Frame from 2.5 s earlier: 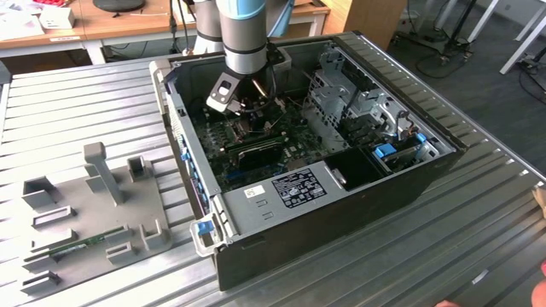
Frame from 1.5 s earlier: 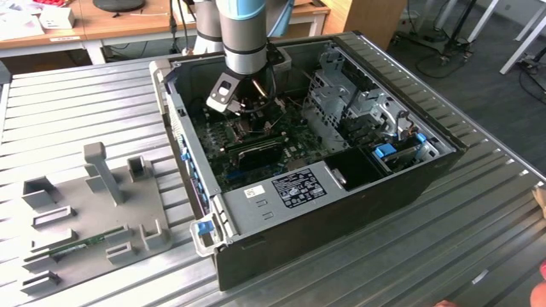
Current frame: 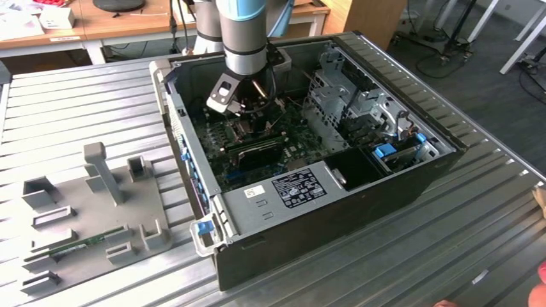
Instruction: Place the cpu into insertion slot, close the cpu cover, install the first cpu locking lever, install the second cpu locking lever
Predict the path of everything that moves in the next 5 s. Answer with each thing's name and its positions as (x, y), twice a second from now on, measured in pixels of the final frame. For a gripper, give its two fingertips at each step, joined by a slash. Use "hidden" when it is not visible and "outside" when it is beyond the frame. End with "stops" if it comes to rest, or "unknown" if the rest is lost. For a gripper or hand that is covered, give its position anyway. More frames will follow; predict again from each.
gripper: (257, 134)/(247, 118) (257, 133)/(247, 117) (257, 130)/(247, 114) (257, 128)/(247, 112) (257, 128)/(247, 112) (256, 127)/(249, 115) (254, 125)/(250, 118) (253, 122)/(252, 121) stops

